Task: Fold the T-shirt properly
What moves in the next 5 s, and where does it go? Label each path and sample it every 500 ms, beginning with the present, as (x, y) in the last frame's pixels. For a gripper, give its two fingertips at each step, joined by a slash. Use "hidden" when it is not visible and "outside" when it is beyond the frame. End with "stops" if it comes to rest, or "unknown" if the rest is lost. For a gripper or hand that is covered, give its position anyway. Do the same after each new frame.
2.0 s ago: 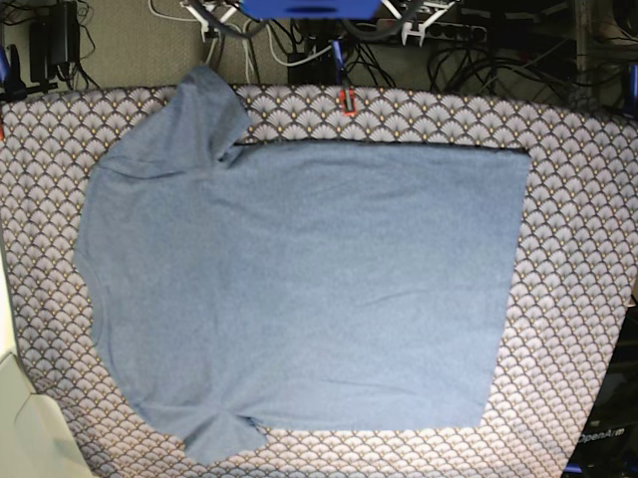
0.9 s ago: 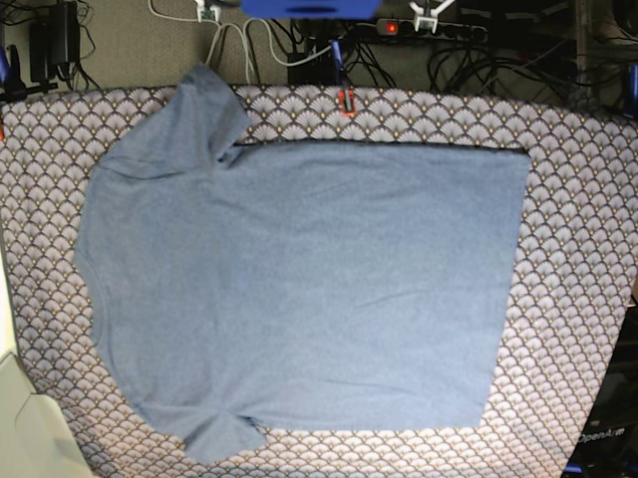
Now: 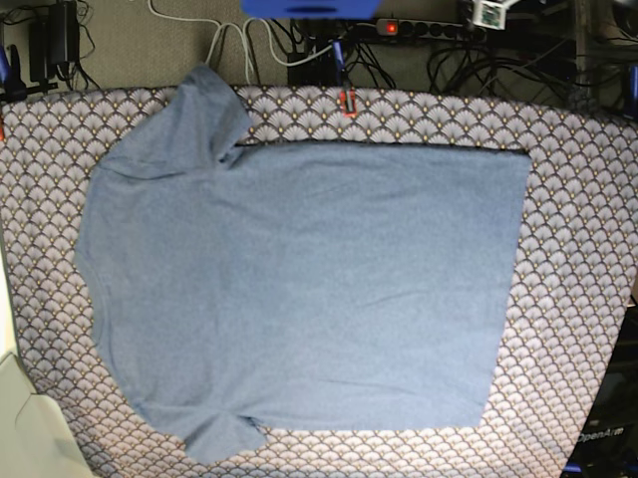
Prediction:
robot's left gripper: (465, 26)/(465, 26) (503, 74)/(477, 71) (521, 95)/(495, 94) (530, 109)/(504, 110) (531, 123)/(506, 123) (531, 122)/(506, 123) (566, 139)/(544, 145) (550, 151)/(524, 161) (540, 160)/(513, 169) (529, 160)/(513, 167) (522, 168)/(520, 169)
robot's right gripper: outside (142, 55)/(130, 58) (189, 103)/(163, 104) (189, 104)/(166, 101) (187, 105)/(164, 103) (174, 111)/(168, 110) (189, 106)/(186, 105) (189, 106)/(187, 106) (189, 106)/(186, 106) (188, 106)/(186, 106) (175, 114)/(173, 114)

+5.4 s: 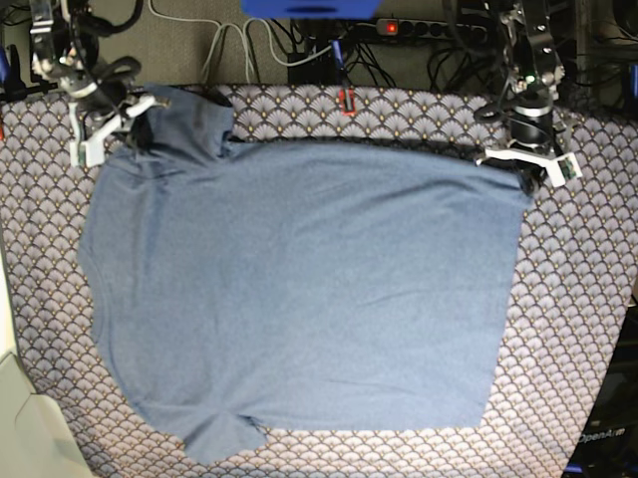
blue T-shirt: (293, 283) (289, 315) (290, 327) (290, 335) stops
robot's left gripper: (528, 192)/(526, 193) (534, 242)/(532, 243) (525, 285)/(524, 286) (520, 317)/(518, 317) (517, 324)/(516, 325) (507, 335)/(505, 335) (513, 334)/(499, 337) (528, 328)/(493, 336) (547, 277)/(513, 288) (553, 265)/(520, 277) (536, 265)/(504, 277)
robot's right gripper: (149, 147)/(146, 147) (132, 220)/(130, 220) (124, 266)/(122, 266) (146, 312)/(143, 313) (161, 325)/(158, 326) (158, 331)/(155, 332) (165, 335)/(155, 339) (162, 329)/(138, 337) (131, 261)/(106, 266) (105, 258)/(80, 262) (108, 252)/(83, 256)

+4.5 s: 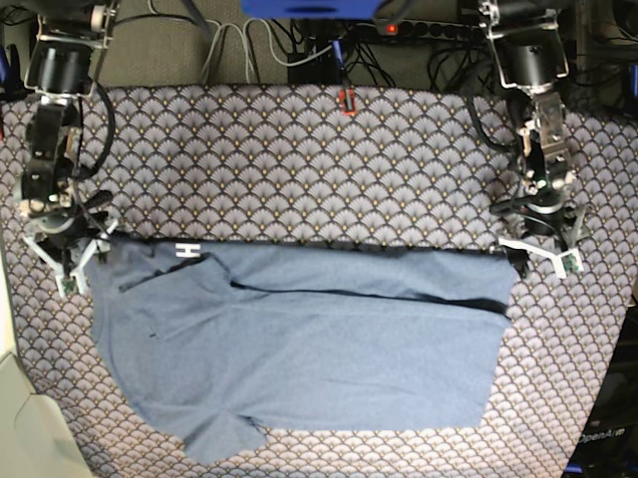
blue T-shirt: (290, 339) (290, 339) (290, 339) (290, 339) (290, 339) (290, 339) (290, 339) (291, 325) (294, 297) (298, 272) (299, 261)
robot's left gripper: (553, 265)/(520, 277) (536, 265)/(504, 277) (526, 269)/(494, 282) (511, 271)/(507, 272) (511, 272)/(509, 273) (512, 272)/(510, 272) (511, 267)/(510, 268) (519, 254)/(518, 255) (530, 227)/(528, 227) (538, 185)/(537, 185) (553, 177)/(552, 178)
robot's right gripper: (105, 258)/(80, 262) (108, 252)/(83, 256) (108, 247)/(84, 251) (108, 247)/(84, 251) (102, 254)/(77, 259) (101, 250)/(78, 254) (97, 246)/(89, 247) (85, 230)/(83, 230) (94, 186)/(92, 187) (99, 155)/(97, 156) (91, 138)/(89, 139)

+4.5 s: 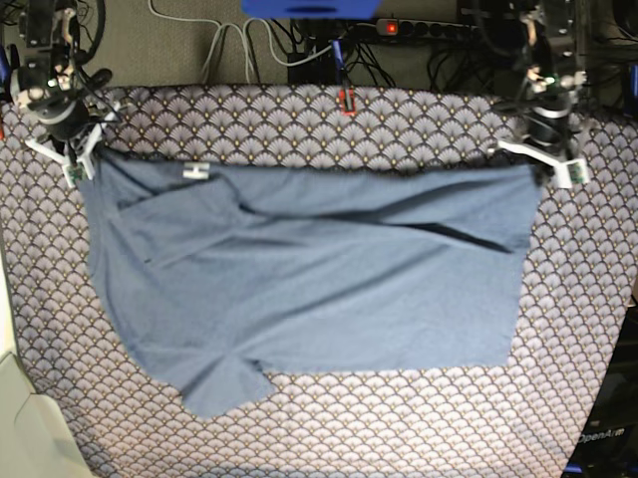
blue T-shirt: (298, 272) (299, 261) (301, 250) (302, 241) stops
robot's left gripper: (538, 185)/(537, 185) (553, 177)/(552, 178) (552, 165)/(550, 165) (551, 160)/(549, 161) (560, 158)/(545, 162) (562, 138)/(539, 146) (594, 146)/(561, 157) (597, 163)/(563, 176) (606, 242)/(572, 258) (559, 323)/(526, 339) (550, 332)/(518, 346)
robot's right gripper: (99, 155)/(97, 156) (91, 138)/(89, 139) (91, 132)/(89, 133) (85, 126)/(83, 127) (89, 119)/(79, 124) (77, 113)/(55, 123) (69, 133)/(47, 142) (59, 160)/(37, 170) (78, 223)/(56, 234) (127, 314)/(107, 324) (133, 325)/(113, 332)

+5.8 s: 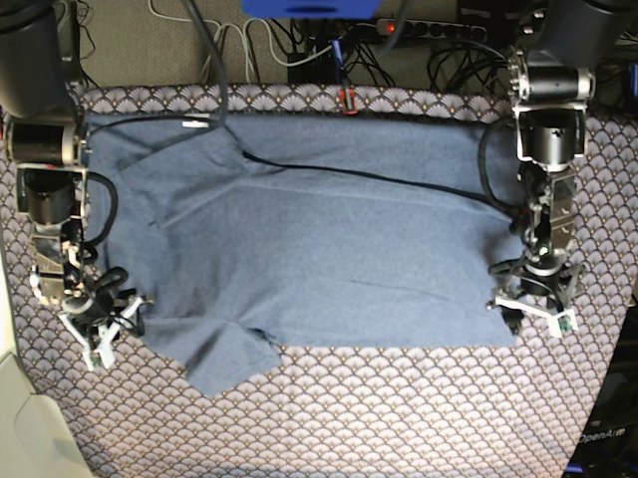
robot's left gripper: (544, 322)/(511, 334) (543, 322)/(510, 334) (546, 334)/(514, 347) (541, 344)/(508, 354) (536, 338)/(503, 348) (521, 325)/(488, 334) (525, 311)/(494, 325) (514, 315)/(513, 315) (494, 319)/(493, 319) (499, 316)/(498, 316) (521, 308)/(519, 309)
robot's right gripper: (143, 331)/(122, 335) (146, 312)/(126, 316) (147, 315)/(145, 315) (149, 315)/(147, 315) (149, 313)/(147, 314) (149, 313)/(147, 314) (149, 313)/(147, 314) (149, 313)/(147, 314) (148, 313)/(146, 314) (146, 291)/(144, 292) (130, 286)/(128, 287)

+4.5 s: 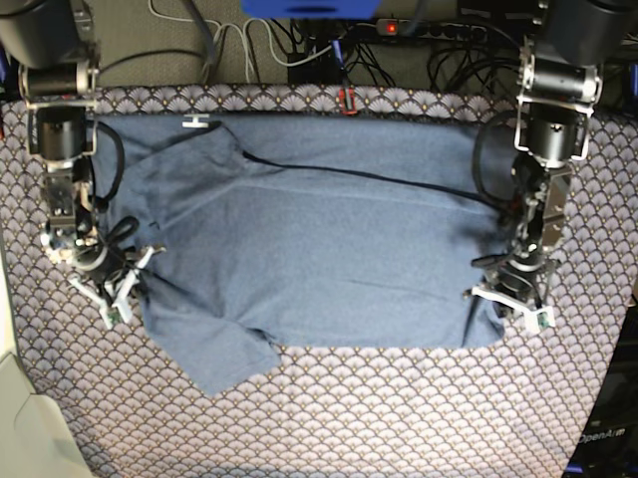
blue T-shirt: (304, 236) (304, 232) (304, 227) (304, 212) (304, 197) (304, 191) (303, 186) stops
robot's left gripper: (497, 314)/(496, 315) (520, 308)/(519, 308) (525, 304)/(524, 304) (538, 302)/(537, 303) (542, 272)/(541, 272) (551, 247)/(550, 247) (548, 224)/(547, 225) (555, 210)/(539, 216) (553, 202)/(538, 209) stops
robot's right gripper: (145, 292)/(143, 293) (130, 286)/(127, 287) (130, 267)/(128, 268) (105, 260)/(103, 260) (103, 222)/(101, 224) (102, 188)/(100, 189) (104, 178)/(102, 179) (102, 163)/(100, 164) (94, 167)/(70, 179) (98, 251)/(74, 267) (174, 253)/(154, 268)

